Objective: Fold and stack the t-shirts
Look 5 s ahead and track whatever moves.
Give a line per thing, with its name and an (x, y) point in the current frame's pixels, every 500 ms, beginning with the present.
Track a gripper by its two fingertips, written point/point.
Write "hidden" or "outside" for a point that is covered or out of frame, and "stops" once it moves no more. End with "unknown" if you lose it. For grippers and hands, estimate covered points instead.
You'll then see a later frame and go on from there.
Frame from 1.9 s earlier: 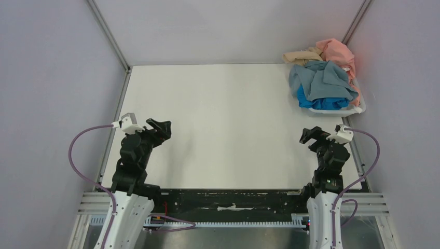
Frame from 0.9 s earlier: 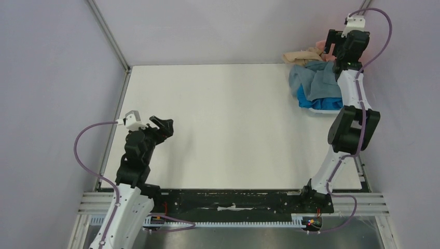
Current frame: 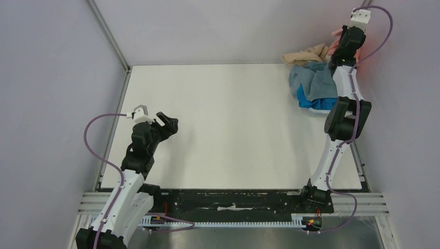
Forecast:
salmon pink t-shirt: (344, 56) (354, 44) (360, 42) (362, 62) (257, 65) (217, 110) (219, 127) stops
robot's left gripper: (162, 126)/(176, 119) (162, 126)/(176, 119) (163, 126)/(176, 119) (164, 127)/(177, 120) (163, 127)/(176, 120) (155, 133)/(169, 123) (161, 143)/(175, 132) (167, 141)/(178, 132) (176, 130)/(176, 130) (176, 133)/(176, 133) (174, 133)/(174, 133)
robot's right gripper: (357, 31)/(358, 31) outside outside outside (252, 1)/(253, 0) (237, 93)/(241, 90) (273, 117)/(294, 119) (257, 134)/(276, 130) (224, 153)/(240, 142) (220, 152)/(232, 145) (241, 146)/(241, 146)

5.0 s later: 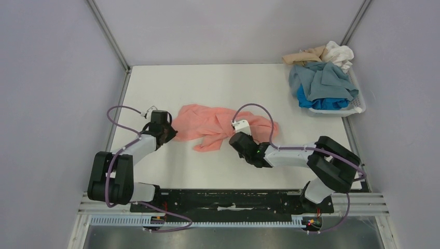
salmon pink t-shirt: (221, 126) (209, 120) (201, 122) (199, 136) (217, 139) (227, 140) (228, 135) (227, 134) (227, 132) (227, 130) (226, 121)
robot's left gripper: (173, 133)/(173, 133) (165, 106)/(165, 106) (121, 79)/(121, 79) (69, 101)/(69, 101) (141, 55)/(141, 55) (177, 85)/(177, 85) (186, 73)/(186, 73) (183, 69)/(196, 66) (186, 99)/(198, 95) (185, 104)/(197, 98) (186, 91)/(197, 84)
robot's right gripper: (243, 146)/(243, 146) (269, 112)/(269, 112) (311, 75)/(311, 75) (358, 76)/(358, 76) (319, 75)/(320, 75) (295, 96)/(295, 96) (288, 83)/(289, 83) (270, 79)/(290, 79) (257, 115)/(275, 113) (256, 121)/(274, 120) (255, 111)/(272, 112)

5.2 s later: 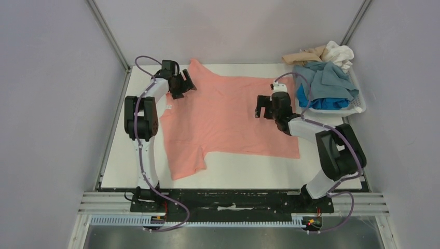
salmon pink t-shirt: (225, 118) (225, 118) (225, 118) (226, 118) (227, 117) (228, 116) (228, 115) (229, 114) (232, 110) (229, 103) (227, 101)
robot's left gripper: (185, 96)/(197, 89) (180, 145)/(196, 140) (171, 173)/(184, 165) (176, 171)/(184, 166) (184, 162)/(184, 162) (187, 157)/(187, 157) (188, 156)/(188, 156) (190, 147)/(190, 147) (189, 123)/(189, 123) (185, 100)/(185, 100) (182, 89)/(182, 89)
robot's right gripper: (257, 110)/(275, 110) (266, 131)/(284, 131) (267, 133)/(286, 133) (269, 132)/(287, 133) (276, 133)/(295, 136) (289, 152)/(305, 157) (292, 152)/(294, 153) (290, 150)/(290, 150) (287, 132)/(287, 132) (288, 114)/(288, 114) (288, 109)/(289, 109)

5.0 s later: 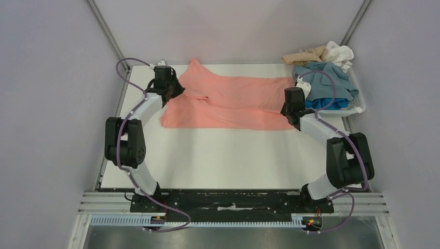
salmon pink t-shirt: (227, 101) (227, 101) (227, 106) (226, 113) (222, 139) (223, 143) stops
robot's left gripper: (183, 89)/(183, 89) (175, 85)/(184, 77) (188, 100)/(198, 92) (187, 125)/(198, 116) (178, 154)/(190, 145) (172, 137)/(185, 127) (169, 90)/(182, 82) (177, 93)/(186, 88) (185, 98)/(185, 98) (187, 98)/(187, 98) (188, 96)/(188, 96)
robot's right gripper: (288, 109)/(288, 109) (280, 99)/(295, 103) (257, 109)/(275, 109) (259, 131)/(276, 131) (259, 154)/(275, 154) (260, 149)/(277, 150) (264, 114)/(284, 118) (268, 113)/(286, 116) (269, 113)/(288, 116) (271, 97)/(288, 101) (273, 102)/(286, 105)

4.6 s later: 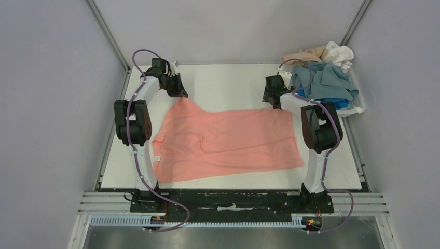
salmon pink t-shirt: (223, 143) (223, 143) (223, 144) (226, 147) (228, 150) (228, 152) (228, 153) (228, 153) (228, 151) (236, 127) (238, 124)
robot's left gripper: (187, 96)/(187, 96) (188, 98)/(188, 98) (191, 100)/(191, 100) (193, 115)/(193, 115) (183, 123)/(183, 123) (175, 130)/(175, 130) (184, 152)/(184, 152) (181, 156)/(192, 150) (191, 152)/(202, 144) (209, 95)/(217, 85) (238, 79)/(244, 70)
robot's right gripper: (271, 98)/(287, 102) (278, 105)/(284, 107) (279, 105)/(279, 105) (276, 111)/(277, 111) (282, 118)/(283, 118) (288, 119)/(288, 119) (290, 124)/(290, 124) (284, 125)/(304, 129) (257, 135)/(274, 133) (250, 147)/(266, 144) (234, 173)/(245, 163)

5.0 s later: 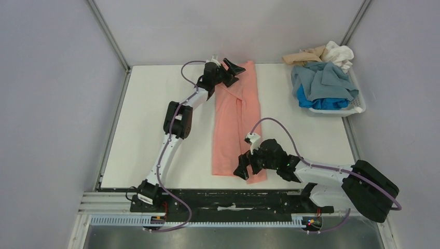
salmon pink t-shirt: (238, 124) (238, 124) (238, 124) (238, 124) (238, 124) (237, 124) (238, 114) (238, 107) (237, 102) stops
robot's left gripper: (239, 78)/(245, 70) (238, 71)/(248, 65) (207, 129)/(219, 128) (204, 170)/(217, 168) (214, 168)/(223, 167) (217, 173)/(218, 173) (227, 157)/(227, 157) (225, 124)/(225, 124) (224, 104)/(224, 104) (217, 107)/(222, 104) (207, 105)/(220, 100)
robot's right gripper: (234, 173)/(245, 163) (239, 151)/(255, 143) (255, 158)/(272, 154) (259, 173)/(270, 170) (256, 180)/(259, 178) (255, 178)/(255, 178) (251, 159)/(251, 159) (255, 128)/(255, 128) (251, 109)/(251, 109) (250, 104)/(251, 104) (245, 102)/(262, 102)

